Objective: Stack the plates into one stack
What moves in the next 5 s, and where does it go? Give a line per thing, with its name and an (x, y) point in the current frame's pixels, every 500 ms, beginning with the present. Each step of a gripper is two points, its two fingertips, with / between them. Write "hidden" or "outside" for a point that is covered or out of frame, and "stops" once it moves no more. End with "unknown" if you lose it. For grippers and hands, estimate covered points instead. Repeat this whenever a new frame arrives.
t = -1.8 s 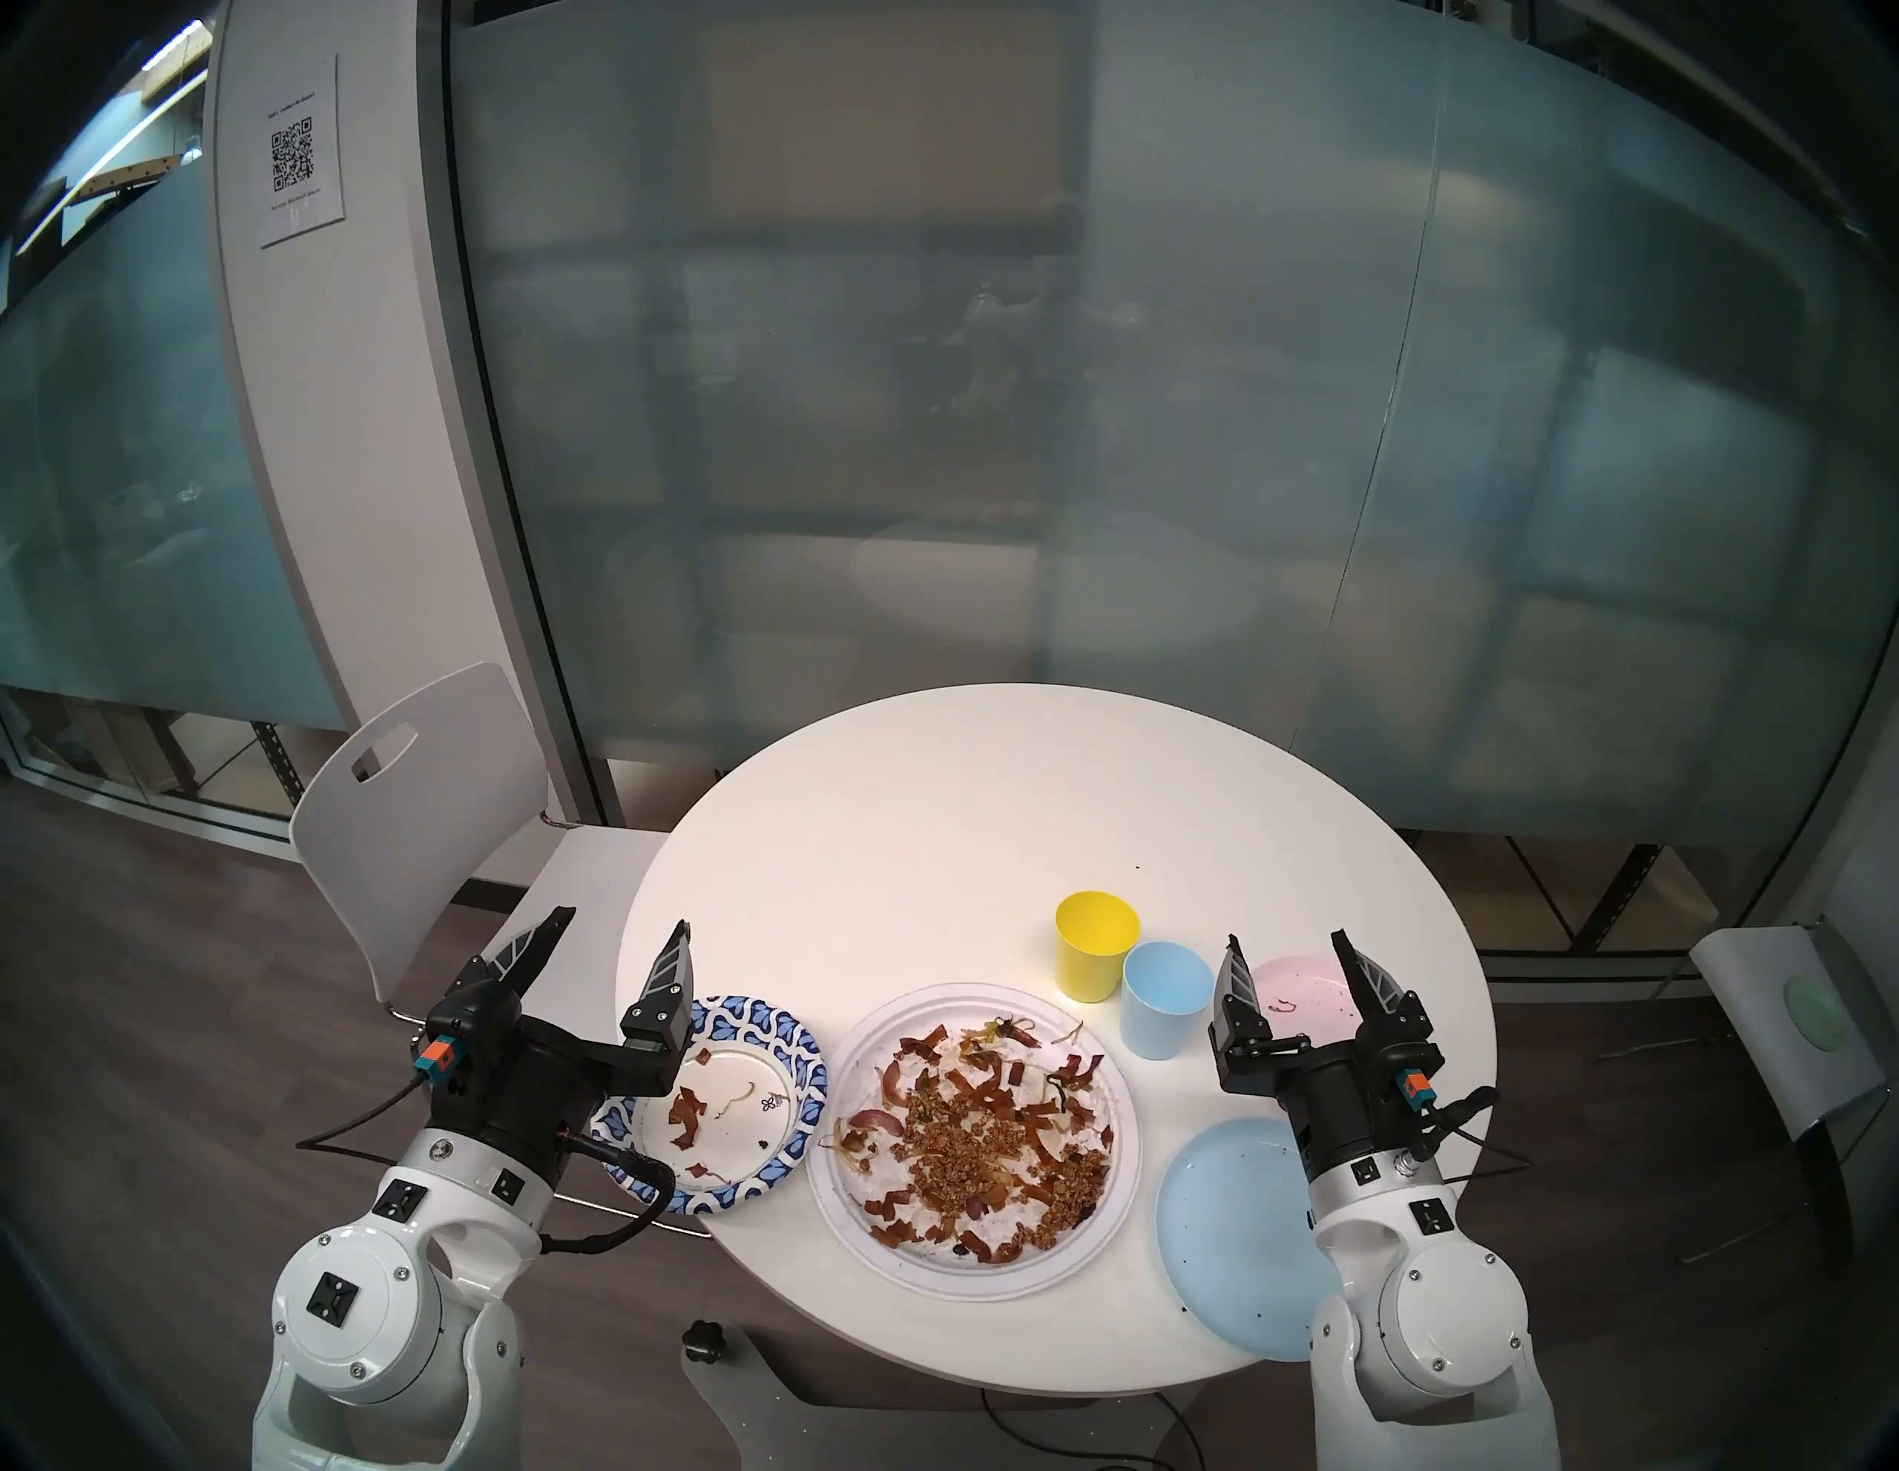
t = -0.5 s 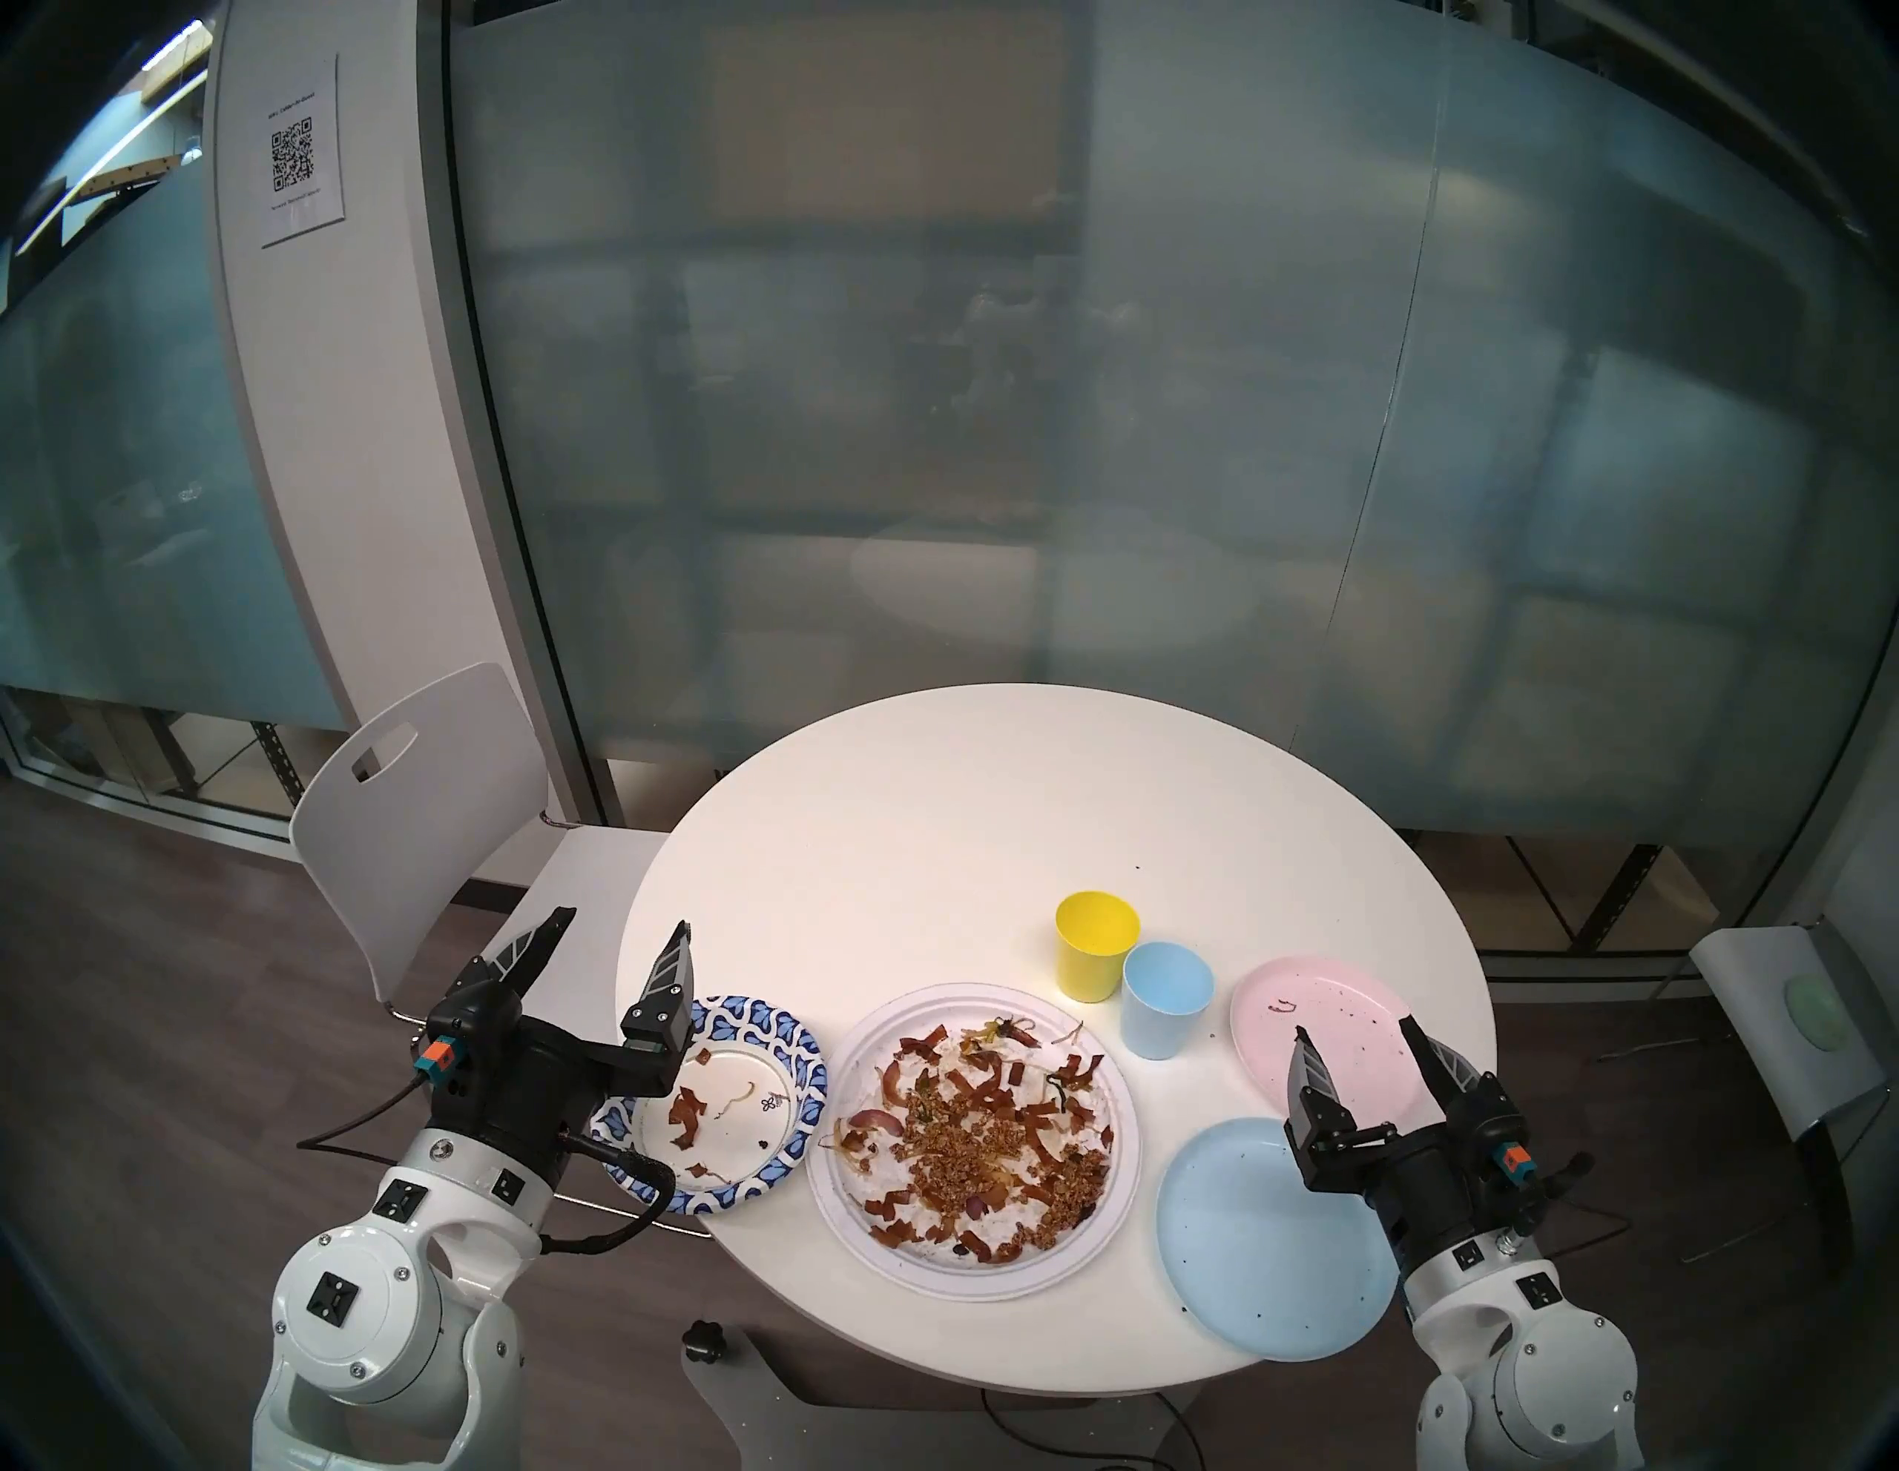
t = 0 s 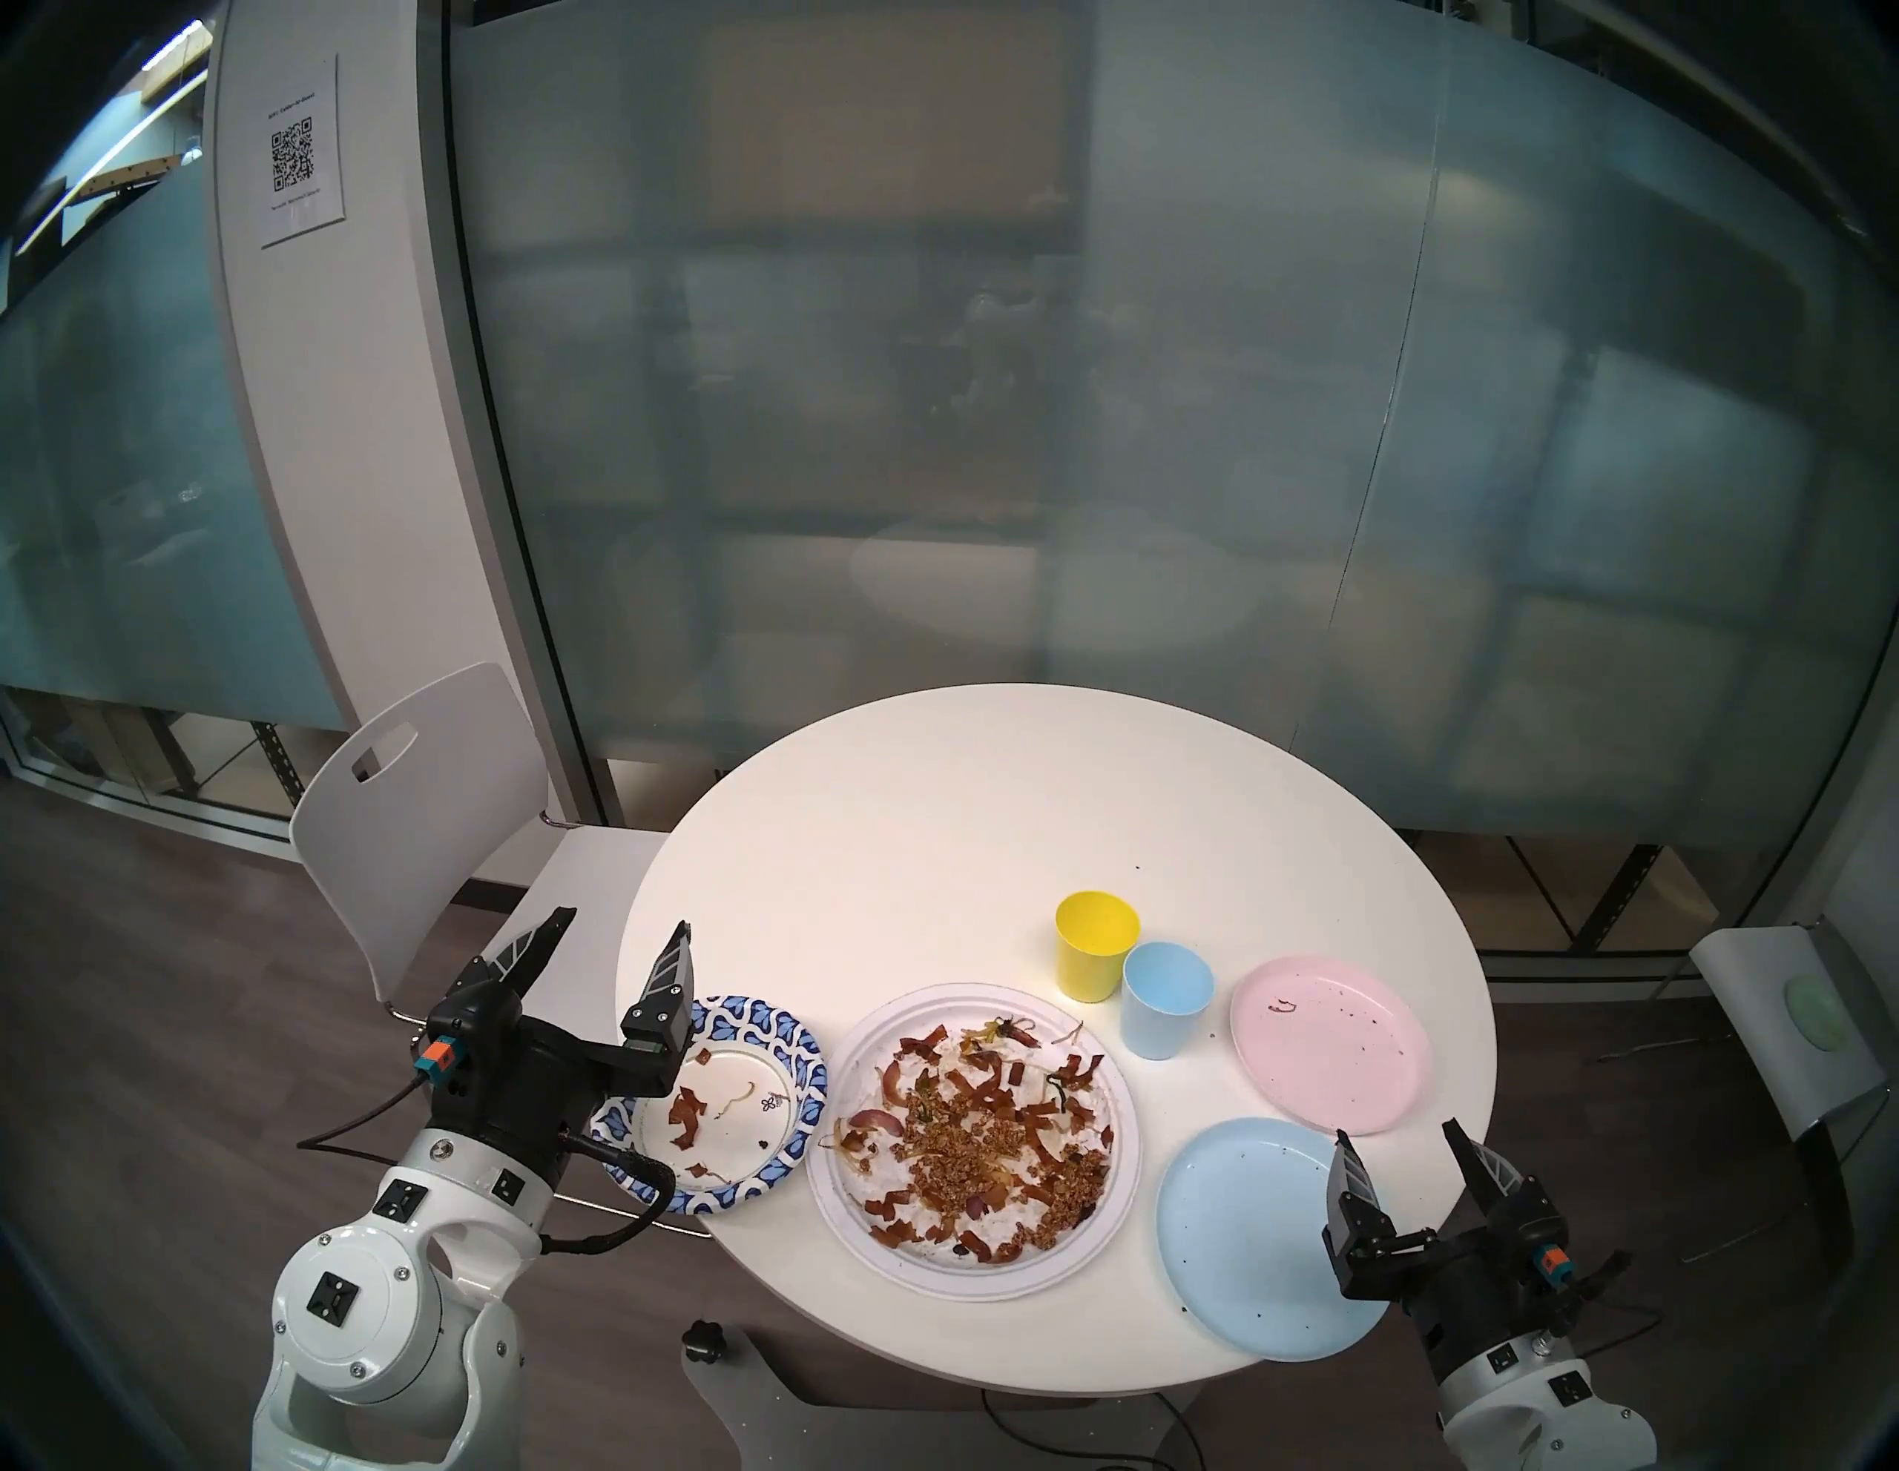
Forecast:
light blue plate: (1279, 1240) (1279, 1240) (1279, 1240) (1279, 1240) (1279, 1240) (1279, 1240) (1282, 1238) (1306, 1213) (1342, 1174) (1379, 1135) (1389, 1065)
robot's right gripper: (1444, 1138)/(1340, 1140) (1451, 1198)/(1350, 1201) (1436, 1211)/(1342, 1213) (1430, 1207)/(1340, 1210) (1418, 1203)/(1332, 1209) (1402, 1209)/(1334, 1215) (1382, 1209)/(1359, 1211) (1398, 1210)/(1395, 1210) (1459, 1179)/(1456, 1179) (1485, 1131)/(1482, 1130) (1484, 1059)/(1482, 1058)

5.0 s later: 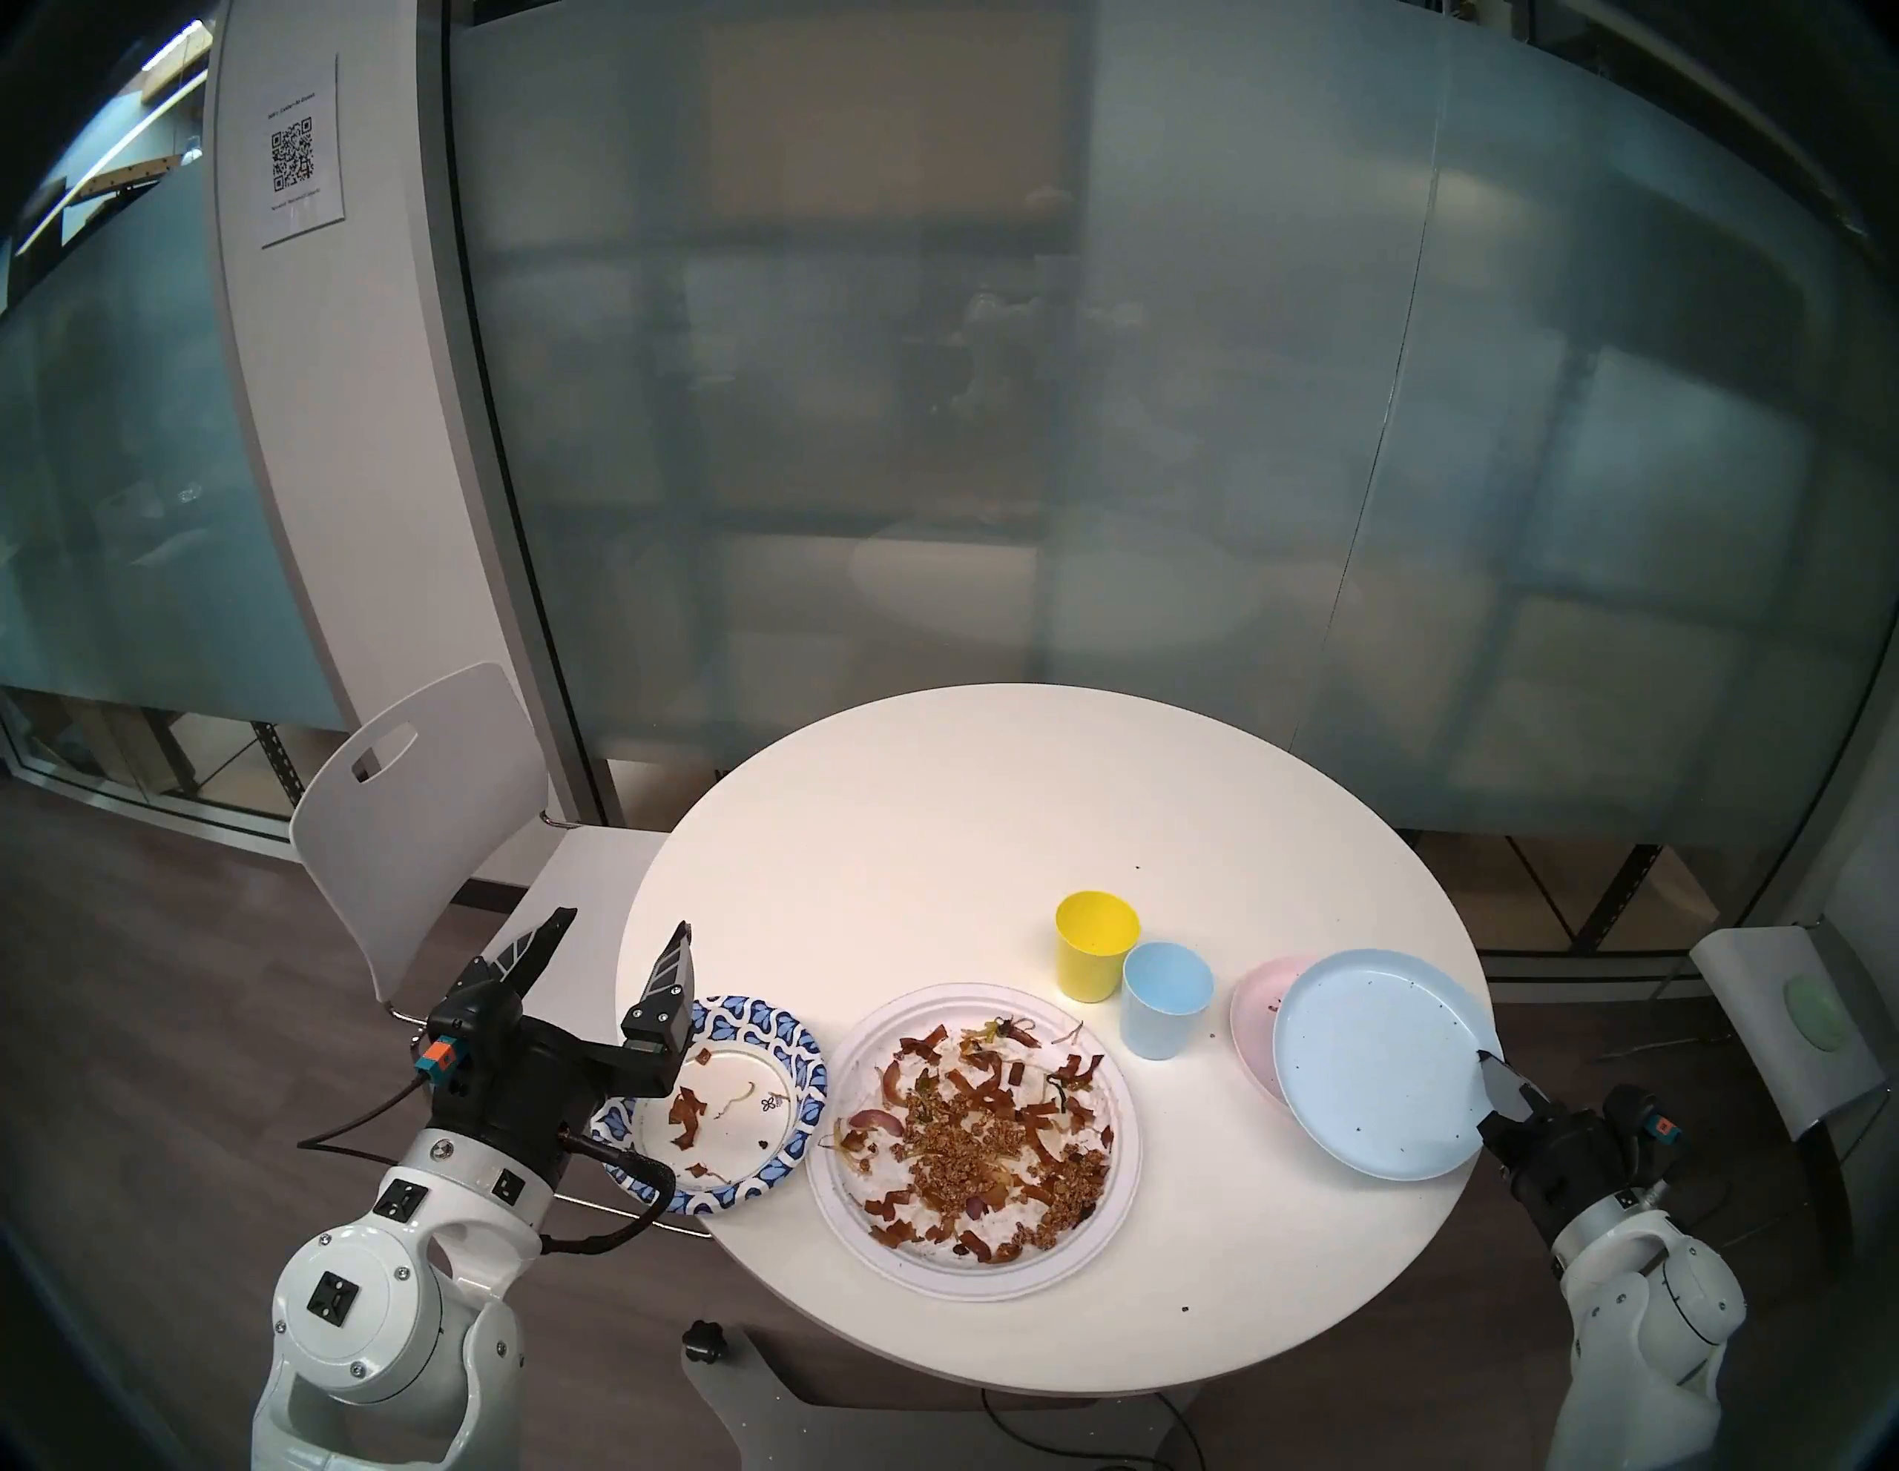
light blue plate: (1389, 1065) (1362, 1035) (1338, 1026) (1332, 1034) (1325, 1041) (1320, 1047) (1320, 1047) (1320, 1047) (1328, 1054) (1317, 1084) (1286, 1136)
pink plate: (1329, 1044) (1329, 1044) (1329, 1044) (1325, 1046) (1321, 1048) (1317, 1050) (1317, 1050) (1317, 1050) (1325, 1057) (1314, 1087) (1283, 1139)
robot's right gripper: (1484, 1059)/(1482, 1058) (1448, 1032)/(1446, 1031) (1424, 1019)/(1422, 1017) (1430, 1022)/(1427, 1021) (1426, 1019)/(1412, 1014) (1454, 1032)/(1410, 1024) (1457, 1055)/(1391, 1042) (1451, 1053)/(1383, 1044) (1429, 1054)/(1381, 1052) (1404, 1087)/(1378, 1088) (1377, 1140)/(1350, 1143)

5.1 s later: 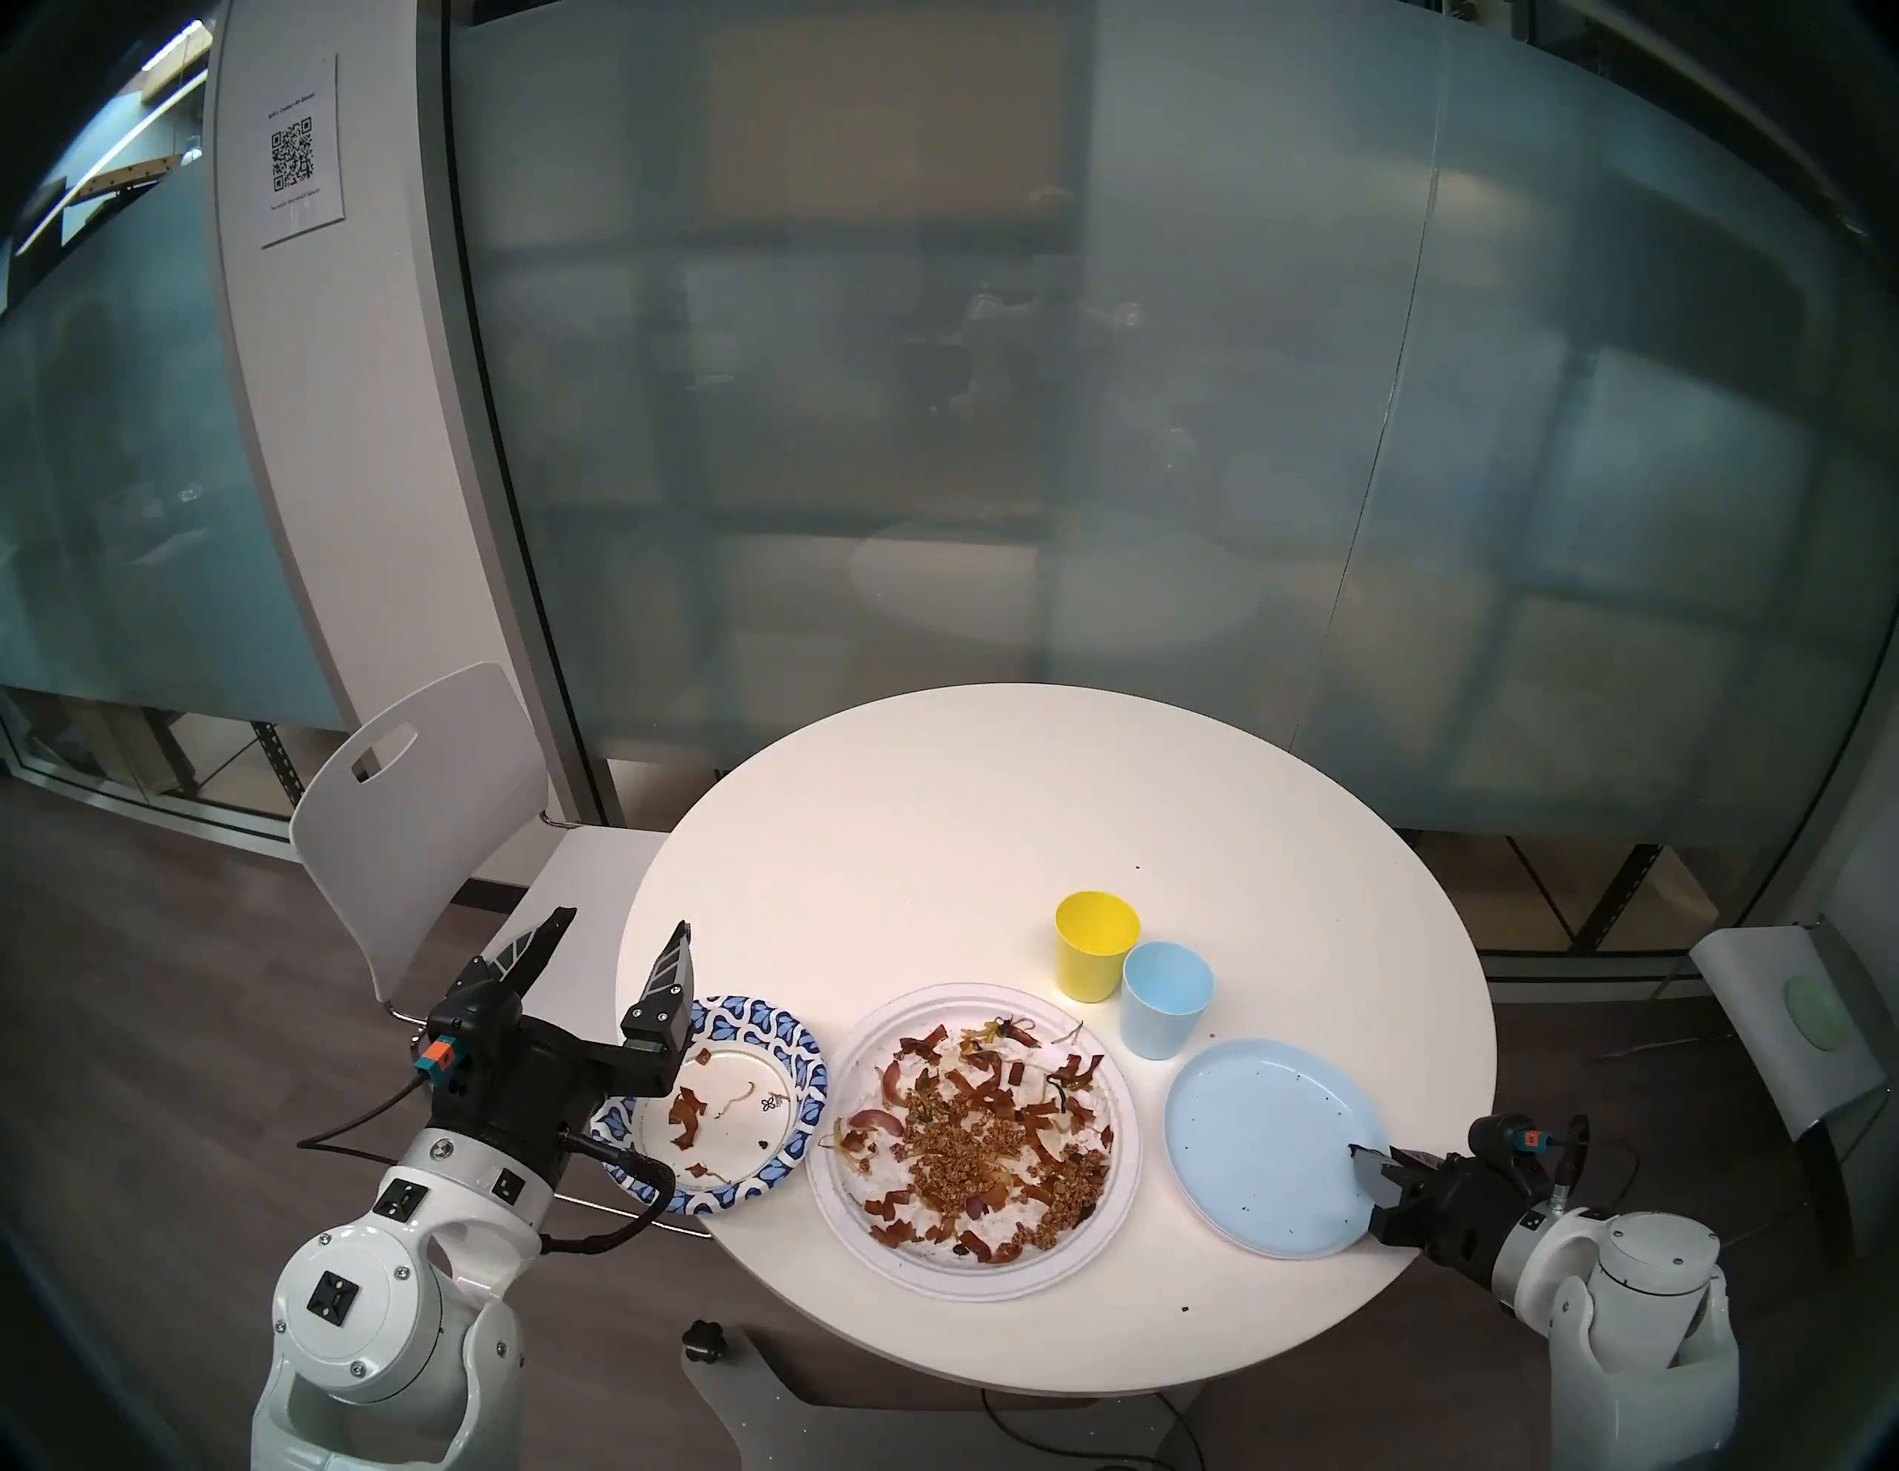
robot's left gripper: (573, 911)/(682, 922) (573, 911)/(682, 922) (573, 911)/(682, 922) (573, 911)/(682, 923) (536, 961)/(636, 984) (552, 1039)/(637, 1057) (576, 1047)/(658, 1067) (581, 1041)/(662, 1065) (587, 1063)/(664, 1082) (604, 1063)/(667, 1077) (627, 1068)/(651, 1072)
robot's right gripper: (1368, 1150)/(1342, 1153) (1362, 1175)/(1333, 1180) (1427, 1158)/(1351, 1171) (1456, 1129)/(1377, 1142) (1419, 1117)/(1342, 1127) (1411, 1112)/(1335, 1122) (1410, 1112)/(1334, 1122) (1400, 1110)/(1324, 1120) (1391, 1104)/(1316, 1113) (1408, 1102)/(1332, 1111) (1402, 1121)/(1326, 1131)

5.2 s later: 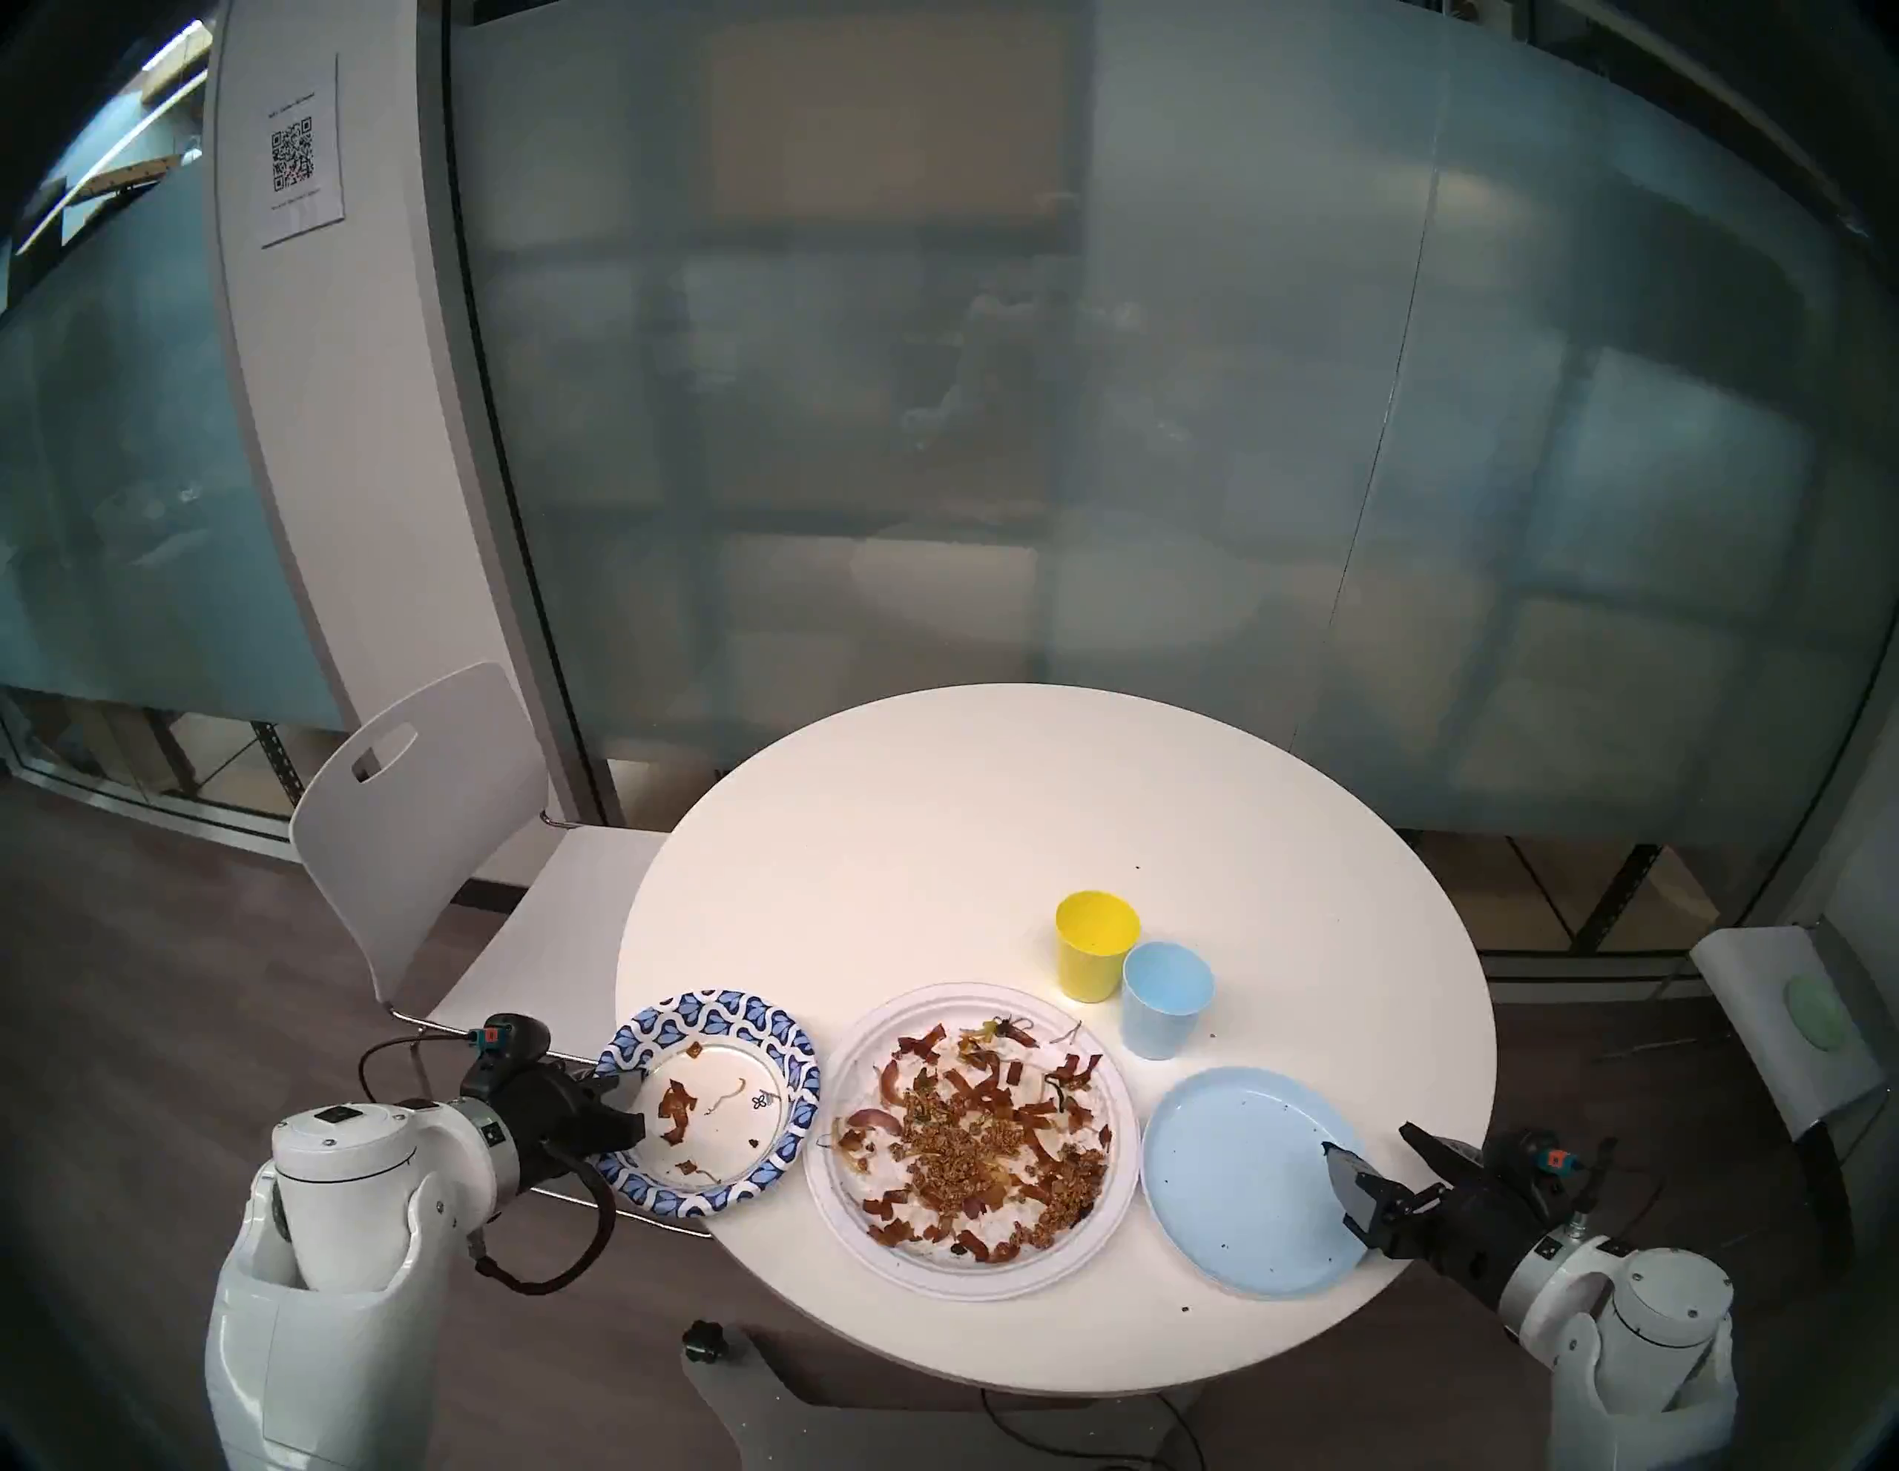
light blue plate: (1261, 1180) (1266, 1186) (1270, 1192) (1274, 1193) (1278, 1189) (1281, 1184) (1268, 1164) (1190, 1157) (1098, 1142) (1041, 1120) (998, 1110)
pink plate: (1261, 1183) (1264, 1189) (1268, 1195) (1271, 1196) (1275, 1192) (1278, 1187) (1265, 1167) (1208, 1163) hidden hidden hidden
blue patterned paper plate: (700, 1103) (699, 1100) (698, 1096) (697, 1090) (696, 1078) (695, 1067) (704, 1062) (683, 1050) (660, 1024) (661, 1002) (688, 989)
robot's left gripper: (629, 1067)/(645, 1068) (630, 1065)/(641, 1065) (626, 1074)/(637, 1072) (623, 1065)/(634, 1062) (628, 1049)/(638, 1045) (617, 1048)/(627, 1044) (628, 1046)/(638, 1041) (601, 1037)/(611, 1032) (580, 1015)/(589, 1009) (581, 996)/(589, 990) (612, 981)/(619, 975)
robot's right gripper: (1398, 1134)/(1324, 1145) (1388, 1166)/(1315, 1180) (1367, 1168)/(1321, 1179) (1359, 1161)/(1355, 1162) (1336, 1144)/(1333, 1144) (1357, 1135)/(1355, 1135) (1360, 1112)/(1358, 1111) (1272, 1101)/(1270, 1100) (1176, 1091)/(1174, 1091) (1120, 1054)/(1118, 1054) (1072, 1046)/(1069, 1046)

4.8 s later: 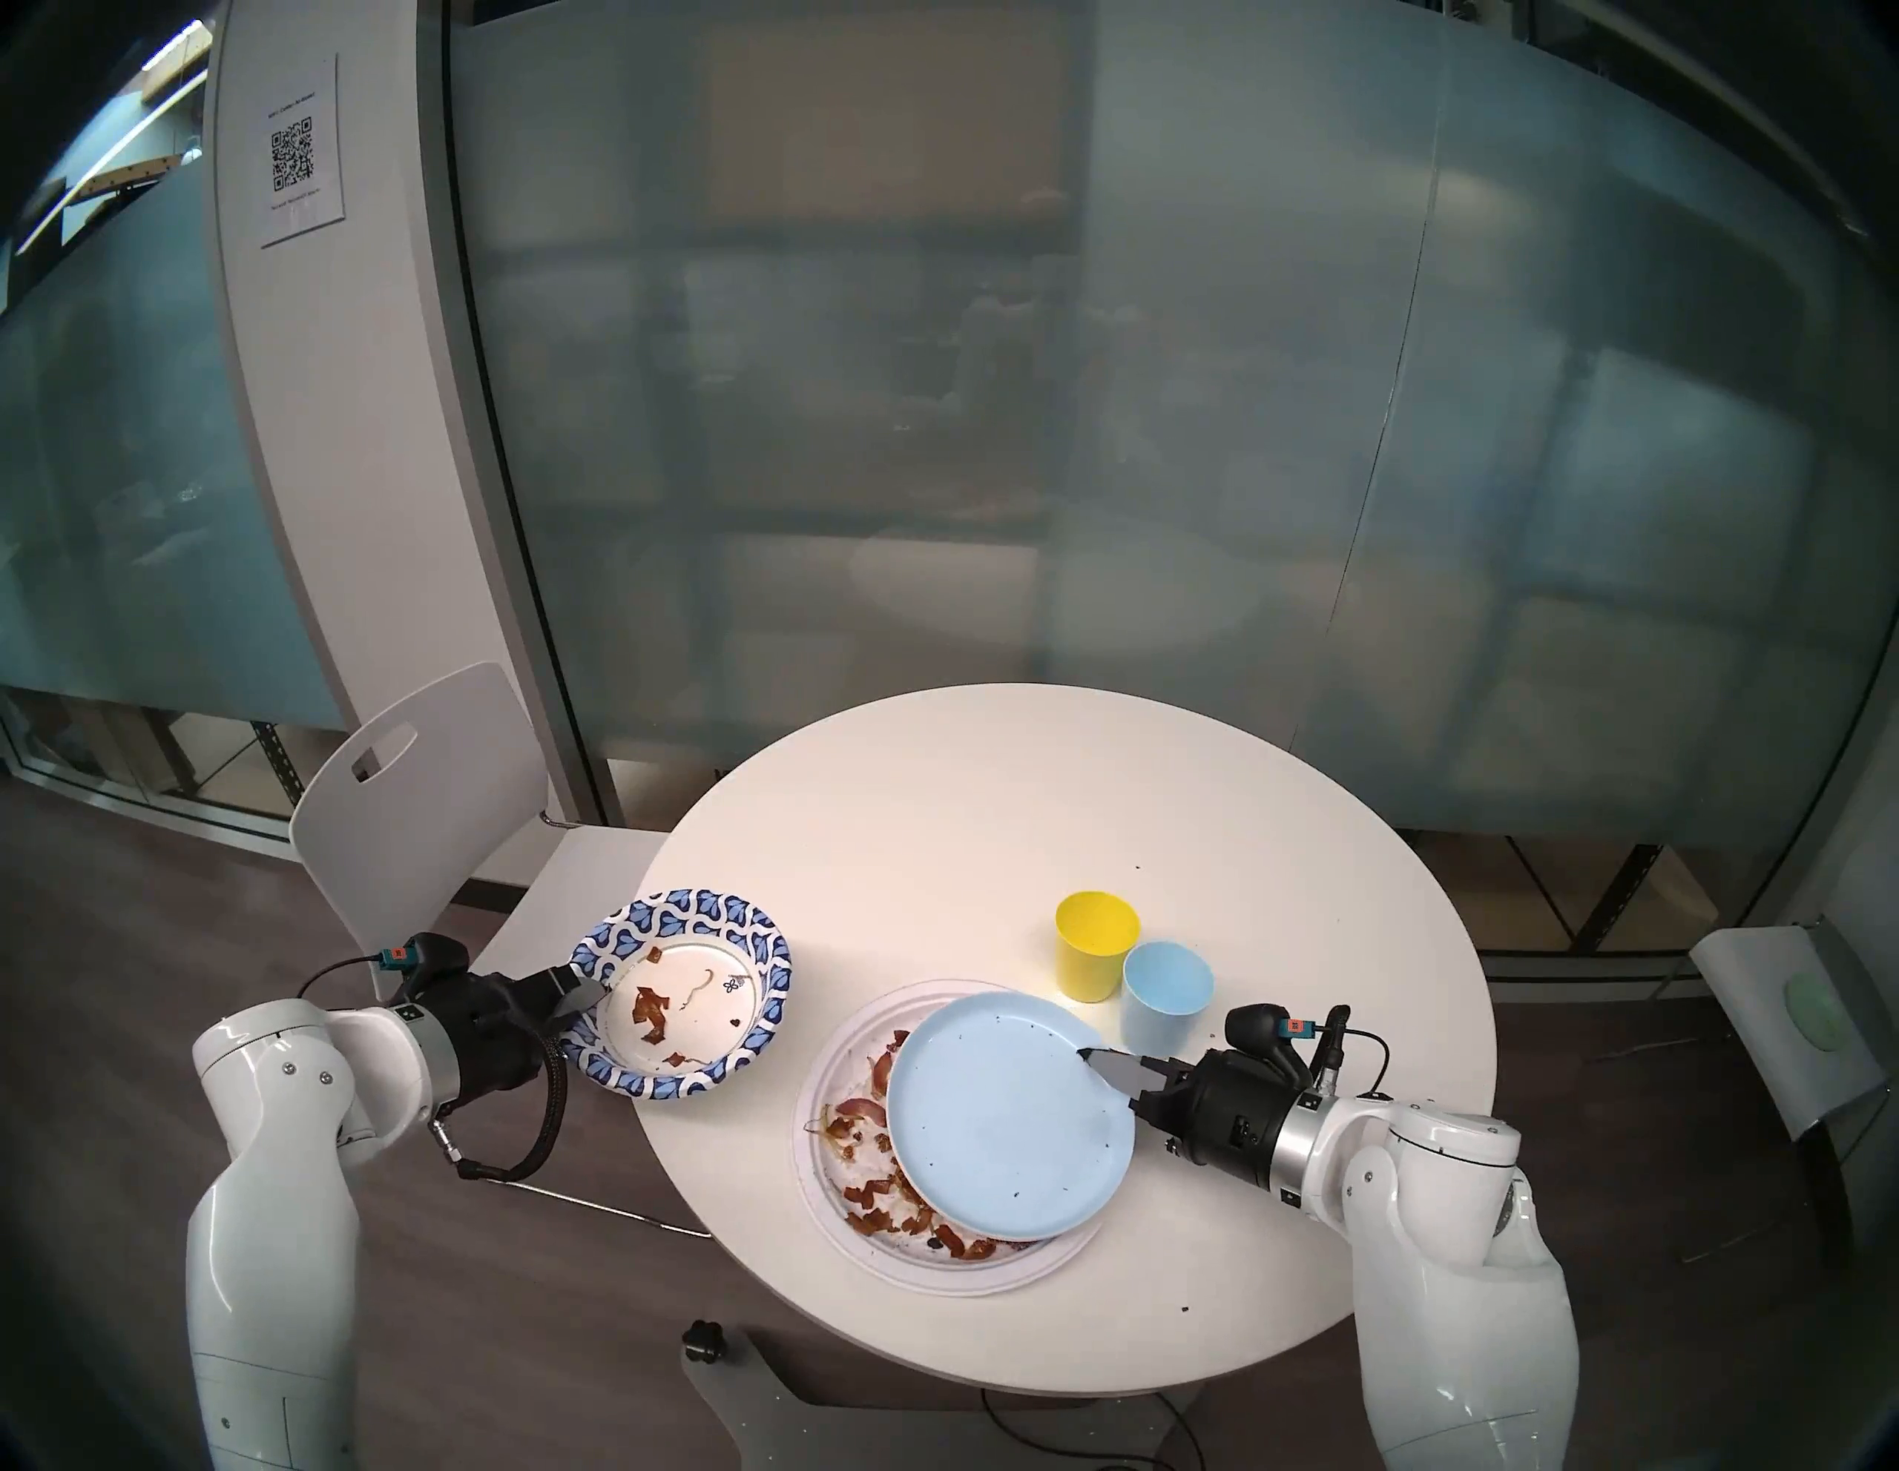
light blue plate: (1012, 1115) (976, 1103) (953, 1097) (947, 1107) stops
blue patterned paper plate: (677, 994) (706, 982) (727, 1002) (732, 1010) (752, 1011) (801, 1027) (856, 1048) (911, 1068) (935, 1079) (952, 1085) (944, 1097)
robot's left gripper: (599, 988)/(606, 982) (632, 977)/(640, 971) (651, 995)/(658, 989) (655, 1003)/(662, 996) (673, 1003)/(680, 997) (717, 1002)/(725, 996) (775, 1028)/(784, 1022) (820, 1036)/(830, 1031) (846, 1041)/(856, 1038) (862, 1045)/(872, 1042) (858, 1047)/(874, 1043)
robot's right gripper: (1088, 1052)/(1087, 1052) (1051, 1037)/(1049, 1037) (1027, 1031)/(1025, 1031) (1018, 1037)/(1016, 1037) (1030, 1028)/(1013, 1032) (1064, 1031)/(1034, 1038) (1130, 1035)/(1099, 1041) (1178, 1052)/(1147, 1057) (1199, 1061)/(1165, 1066) stops

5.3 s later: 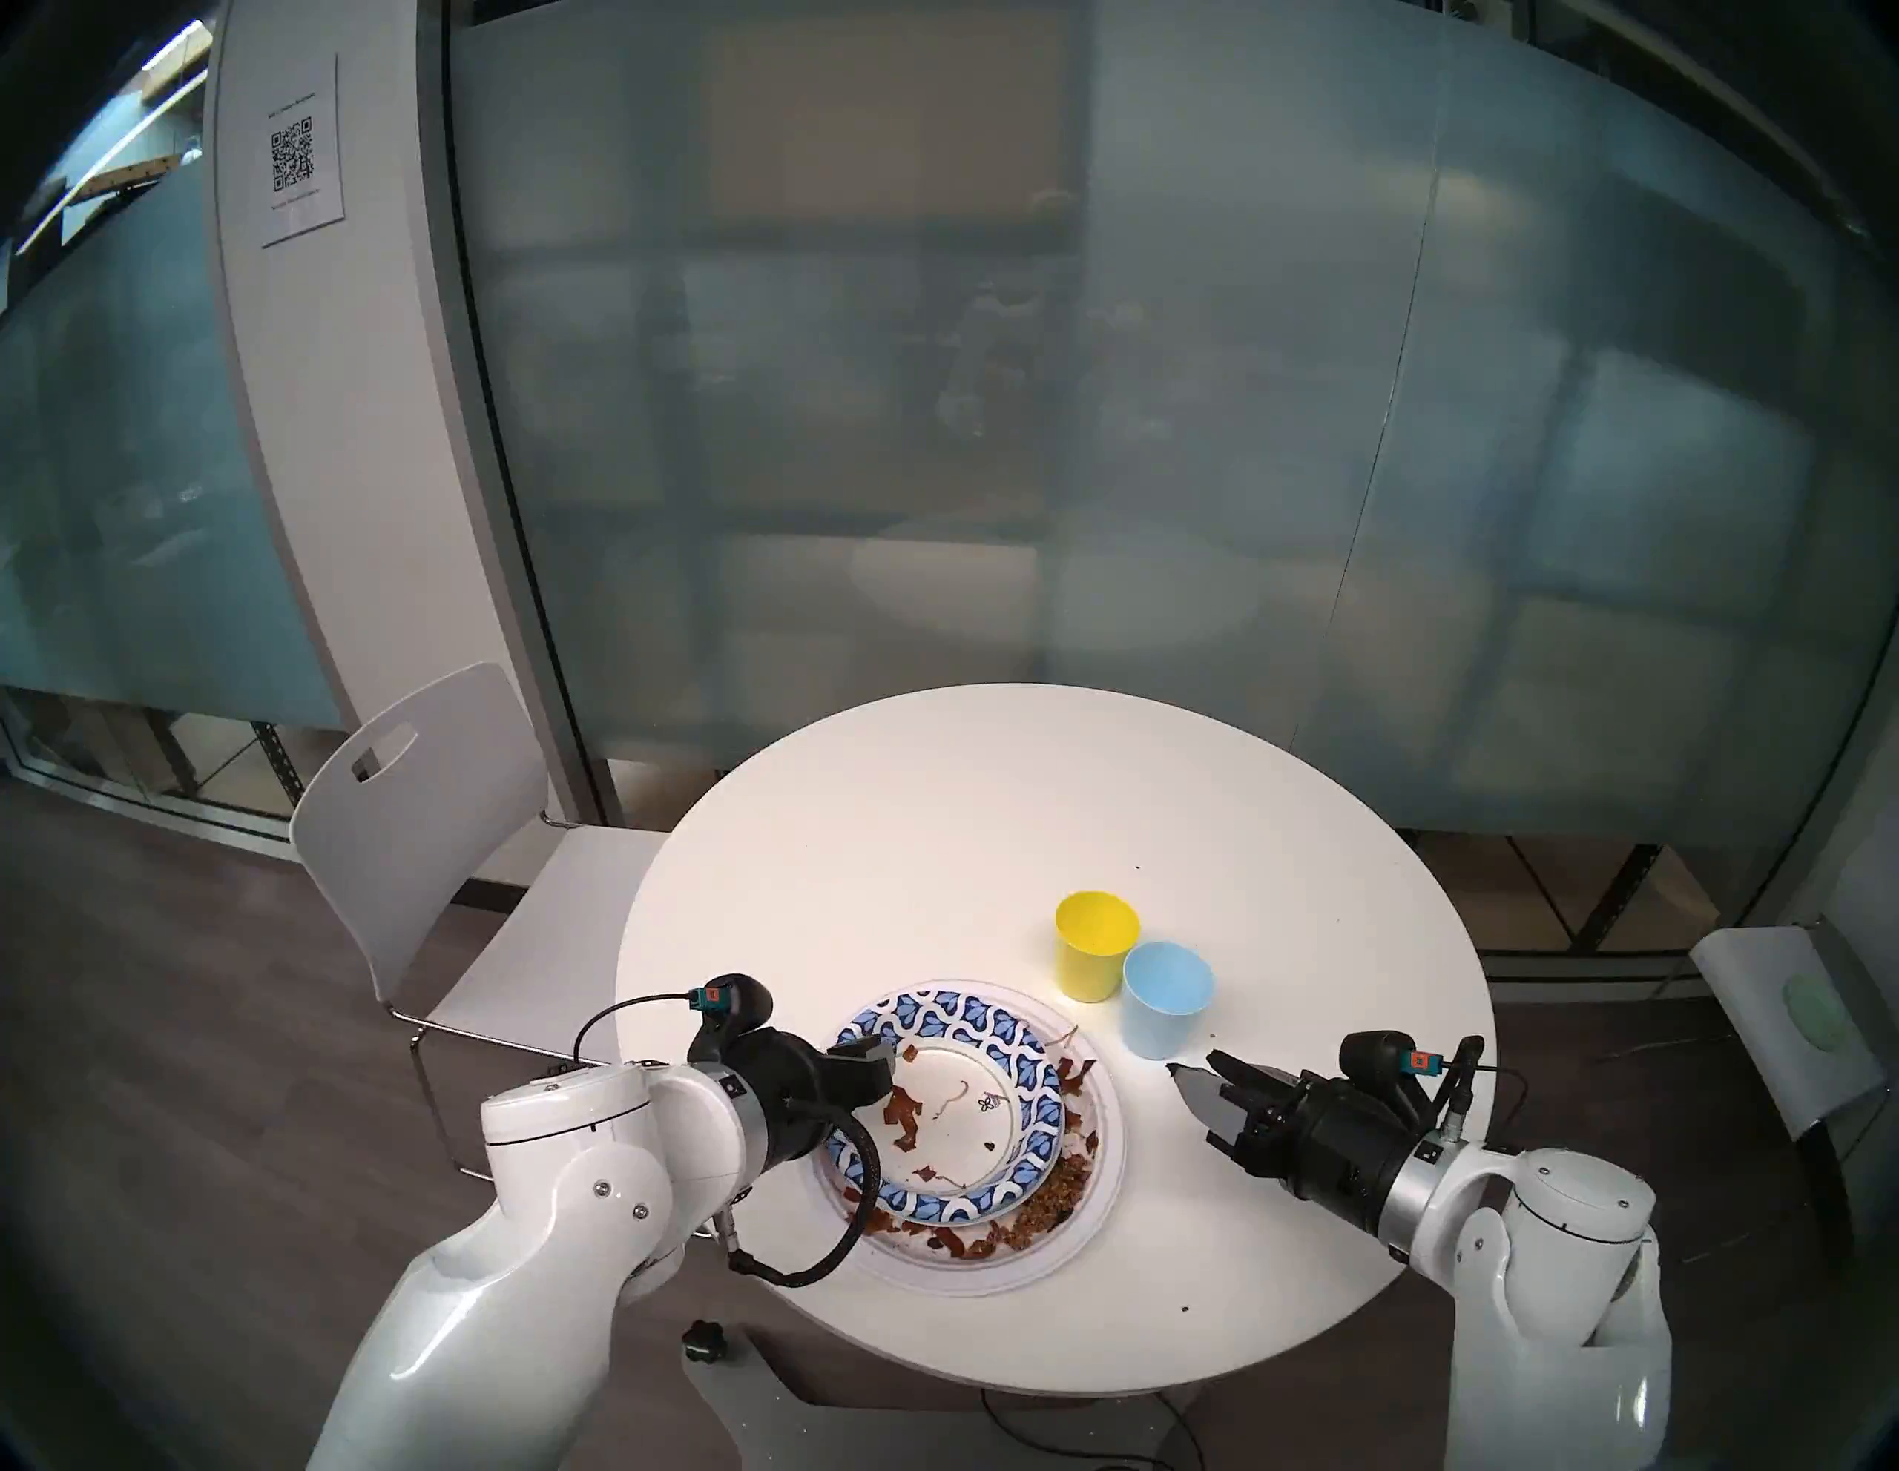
light blue cup: (1166, 999) (1166, 999) (1166, 999) (1166, 999) (1166, 999) (1166, 999) (1167, 1002) (1181, 986) (1199, 928) (1179, 881) (1148, 878)
robot's left gripper: (837, 1052)/(888, 1041) (791, 1024)/(855, 1012) (739, 982)/(801, 964) (721, 983)/(796, 962) (701, 982)/(779, 958) (695, 983)/(771, 957) (690, 984)/(767, 957) (689, 986)/(765, 959) (712, 985)/(789, 960) stops
robot's right gripper: (1210, 1060)/(1170, 1065) (1229, 1048)/(1187, 1054) (1264, 1000)/(1223, 1004) (1243, 988)/(1203, 992) (1230, 967)/(1196, 973) (1217, 968)/(1183, 977) (1207, 970)/(1186, 977) (1212, 963)/(1208, 965) (1241, 894)/(1238, 894) (1212, 839)/(1210, 839) (1170, 846)/(1168, 847)

